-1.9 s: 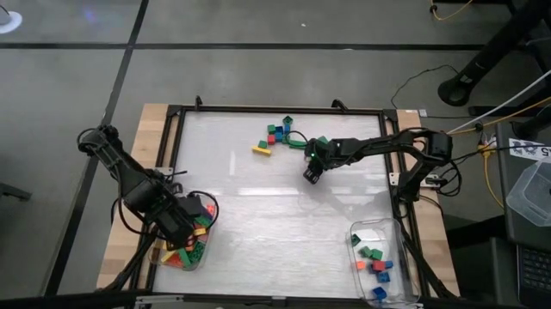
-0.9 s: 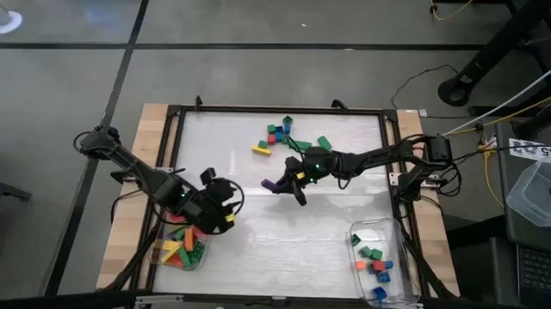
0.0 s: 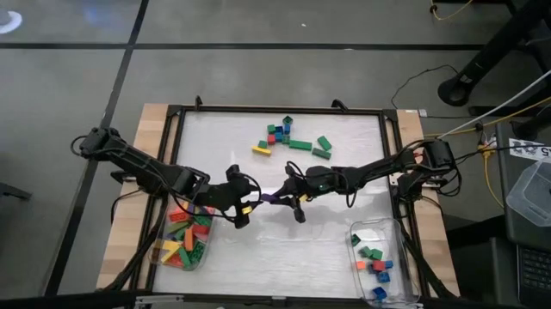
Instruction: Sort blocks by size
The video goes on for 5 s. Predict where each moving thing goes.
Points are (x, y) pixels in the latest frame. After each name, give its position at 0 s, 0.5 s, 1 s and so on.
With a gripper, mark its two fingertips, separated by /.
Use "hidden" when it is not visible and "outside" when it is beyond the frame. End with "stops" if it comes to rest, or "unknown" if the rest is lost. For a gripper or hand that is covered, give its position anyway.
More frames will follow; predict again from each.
purple rectangular block: (271, 198) (270, 198) (269, 198) (230, 202) (211, 211) (192, 221) (180, 227) stops
robot's left gripper: (261, 190)/(263, 201) (265, 191)/(267, 202) (268, 196)/(268, 199) (226, 207)/(225, 210) (190, 220)/(191, 223) (185, 216)/(186, 219) (185, 216)/(186, 219) (187, 211)/(190, 217) (191, 212)/(195, 222) (195, 215)/(199, 225) (218, 228)/(219, 237)
robot's right gripper: (270, 203)/(269, 200) (269, 202)/(268, 199) (268, 200)/(268, 196) (271, 189)/(272, 177) (293, 161)/(299, 153) (305, 158)/(312, 150) (308, 153)/(315, 144) (313, 156)/(320, 146) (314, 158)/(320, 148) (314, 160)/(317, 154) (294, 170)/(295, 167)

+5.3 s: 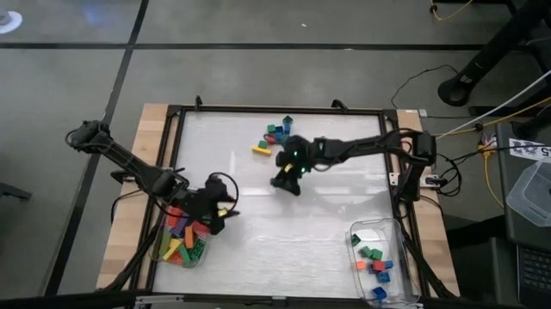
green rectangular block: (279, 183) (272, 205) (271, 213) (270, 213) (267, 212) (252, 210) (230, 211) (207, 213) (199, 214) hidden hidden
long green block: hidden (300, 145) (300, 145) (300, 145) (300, 145) (300, 145) (300, 145) (300, 145) (299, 147) (288, 165) (277, 186)
robot's left gripper: (237, 204)/(239, 214) (262, 200)/(260, 211) (271, 210)/(267, 220) (271, 210)/(268, 217) (269, 212)/(268, 214) (250, 211)/(250, 213) (202, 218)/(201, 221) (185, 217)/(186, 220) (190, 214)/(191, 218) (216, 195)/(217, 200) (238, 196)/(238, 202)
robot's right gripper: (275, 185)/(275, 180) (268, 212)/(267, 207) (268, 217)/(267, 212) (268, 218)/(266, 213) (267, 217)/(265, 212) (261, 200)/(259, 188) (285, 155)/(289, 143) (299, 147)/(304, 136) (299, 153)/(302, 144) (288, 168)/(288, 165) (272, 202)/(270, 197)

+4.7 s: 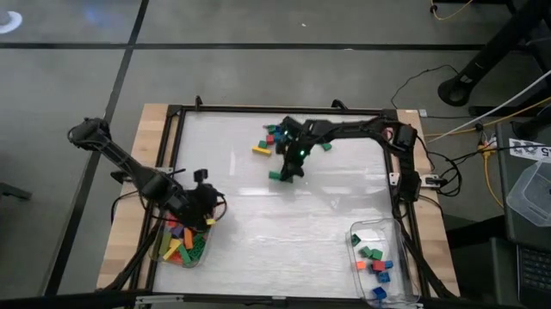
long green block: (281, 177) (275, 192) (270, 207) (265, 220) (265, 220) (265, 221) (265, 221) (261, 219) (256, 218) (206, 223) (197, 226)
robot's left gripper: (224, 195)/(225, 201) (244, 197)/(245, 202) (254, 210)/(253, 215) (253, 217)/(251, 223) (255, 216)/(253, 221) (257, 217)/(255, 223) (256, 217)/(255, 222) (256, 214)/(254, 219) (251, 215)/(250, 217) (201, 220)/(201, 223) (183, 208)/(185, 217)
robot's right gripper: (281, 180)/(281, 177) (271, 213)/(268, 209) (267, 222)/(264, 217) (266, 223)/(263, 219) (264, 223)/(261, 219) (263, 223)/(261, 218) (263, 222)/(261, 219) (258, 220)/(257, 216) (252, 215)/(251, 208) (251, 171)/(250, 163) (281, 140)/(287, 132)

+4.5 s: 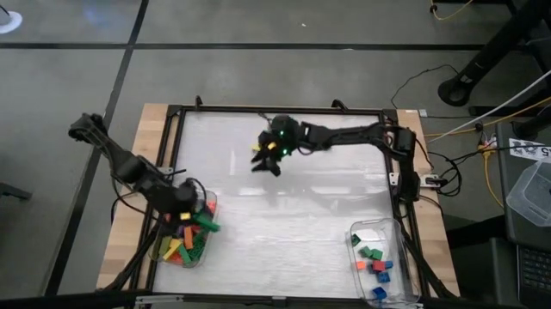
long green block: (206, 223) (197, 226) (189, 229) stops
robot's left gripper: (201, 220)/(201, 223) (183, 208)/(185, 217) (184, 207)/(186, 217) (196, 199)/(197, 210) (221, 173)/(224, 185) (243, 169)/(245, 179) (259, 176)/(260, 186) (265, 175)/(265, 185) (261, 155)/(263, 164) (256, 144)/(258, 153) (258, 144)/(259, 153)
robot's right gripper: (251, 171)/(250, 163) (281, 140)/(287, 132) (282, 145)/(288, 137) (284, 146)/(287, 141) (287, 175)/(290, 169) (306, 229)/(308, 221) (341, 271)/(346, 264) (376, 290)/(381, 281) (383, 287)/(391, 274) stops

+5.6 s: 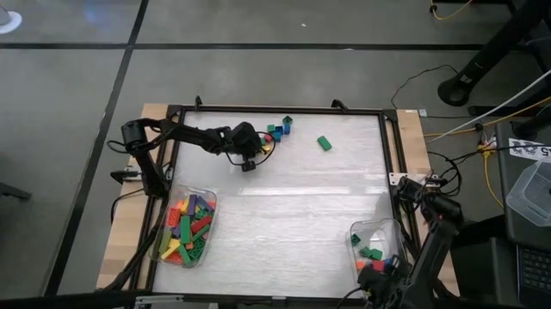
long yellow block: (261, 149) (249, 166) (207, 192) (189, 203) (189, 203) (190, 203) (192, 205) hidden hidden (190, 209) (190, 209)
short green rectangular block: (325, 143) (325, 143) (325, 143) (325, 143) (325, 143) (325, 143) (324, 144) (305, 157) (282, 172) (261, 205) (257, 223)
robot's left gripper: (257, 148)/(258, 151) (252, 165)/(252, 167) (205, 192)/(205, 194) (176, 210)/(177, 212) (174, 210)/(175, 213) (178, 208)/(179, 211) (179, 208)/(180, 211) (177, 206)/(181, 215) (210, 223)/(209, 231) (243, 204)/(240, 216) (256, 216)/(252, 227)
robot's right gripper: (378, 288)/(386, 275) (333, 251)/(340, 236) (312, 191)/(316, 177) (305, 155)/(311, 144) (320, 146)/(329, 139) (319, 146)/(328, 140) (319, 148)/(328, 142) (316, 152)/(320, 149) (283, 176)/(286, 172) (258, 211)/(258, 207) (257, 229)/(256, 224)

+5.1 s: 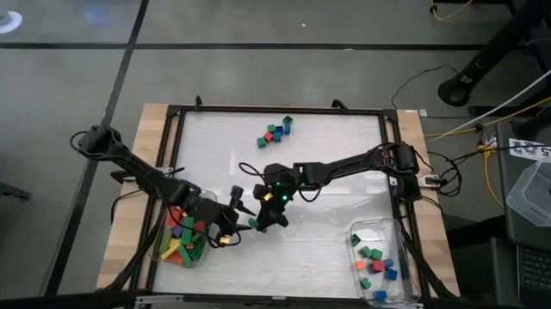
short green rectangular block: (257, 226) (257, 225) (243, 219) (217, 214) (202, 209) stops
robot's left gripper: (256, 216)/(253, 227) (256, 220)/(255, 223) (242, 216)/(240, 219) (207, 222)/(206, 224) (183, 209)/(184, 215) (188, 203)/(189, 211) stops
robot's right gripper: (257, 229)/(256, 224) (256, 229)/(254, 224) (252, 224)/(251, 219) (246, 200)/(246, 195) (247, 164)/(249, 159) (276, 124)/(280, 119) (288, 121)/(293, 118) (286, 125)/(292, 122) stops

